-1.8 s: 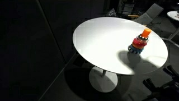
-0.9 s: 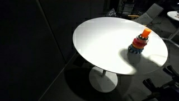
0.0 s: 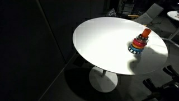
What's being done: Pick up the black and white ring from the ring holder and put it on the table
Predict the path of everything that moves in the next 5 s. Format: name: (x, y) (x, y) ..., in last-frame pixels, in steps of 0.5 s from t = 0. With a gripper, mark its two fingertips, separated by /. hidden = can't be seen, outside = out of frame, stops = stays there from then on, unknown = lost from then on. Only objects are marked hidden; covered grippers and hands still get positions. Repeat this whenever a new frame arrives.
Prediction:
gripper: outside outside outside outside/(174, 6) (175, 14)/(165, 16) (167, 20)/(158, 23) (166, 21)/(157, 24) (163, 26)/(154, 29) (157, 31)/(149, 35) (154, 34)/(146, 38) (152, 34)/(144, 38)

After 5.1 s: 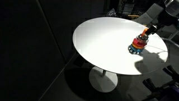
black and white ring: (143, 37) (143, 37) (143, 37) (144, 33) (148, 29) (152, 24) (157, 25) (161, 35) (163, 40) (163, 43) (162, 45)
gripper: (151, 34)/(144, 38) (149, 35)/(142, 39) (147, 36)/(141, 39) (146, 34)/(141, 37) (149, 27)/(144, 30) (155, 22)/(149, 24) (163, 25)/(156, 27) (166, 36)/(160, 38) (168, 42)/(162, 43) (168, 43)/(162, 45) (167, 45)/(161, 47)

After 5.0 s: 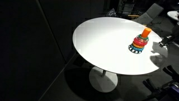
black and white ring: (162, 45) (162, 45) (156, 50) stops
gripper: (167, 45)/(161, 47) (167, 45)/(161, 48) (168, 46)/(159, 49) (163, 44)/(154, 46) (159, 37)/(151, 39) (158, 35)/(150, 37) (156, 36)/(148, 38) (154, 36)/(147, 38) (153, 35)/(146, 37) (152, 35)/(145, 38) (151, 36)/(145, 39)

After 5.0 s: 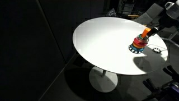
gripper: (151, 36)/(145, 39) (151, 36)/(144, 39) (150, 36)/(144, 39) (148, 37)/(146, 38) (148, 37)/(147, 38) (148, 37)/(147, 37) (149, 35)/(147, 36) (153, 32)/(146, 36) (153, 33)/(146, 37) (151, 34)/(144, 38) (150, 34)/(143, 38)

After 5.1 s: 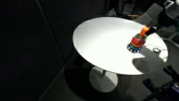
green ring: (141, 36) (141, 36) (141, 36) (141, 36) (141, 36) (141, 36) (142, 35) (143, 35) (144, 33) (145, 28) (138, 31)
ring holder with orange post: (138, 41) (138, 41) (138, 41) (138, 41) (138, 41) (138, 41) (139, 40) (139, 40) (139, 39) (140, 39) (141, 39)
gripper: (149, 34)/(143, 38) (148, 34)/(141, 38) (145, 34)/(139, 38) (143, 34)/(136, 37) (144, 34)/(137, 37) (145, 34)/(138, 37) (144, 34)/(139, 37) (145, 34)/(139, 36) (145, 33)/(140, 35) (146, 28)/(140, 30) (149, 21)/(142, 24)

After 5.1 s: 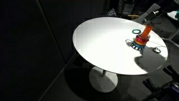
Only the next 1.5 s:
green ring: (136, 32) (115, 30) (112, 29) (112, 30)
gripper: (149, 21)/(143, 23) (153, 19)/(146, 21) (157, 21)/(149, 23) (165, 23)/(155, 25)

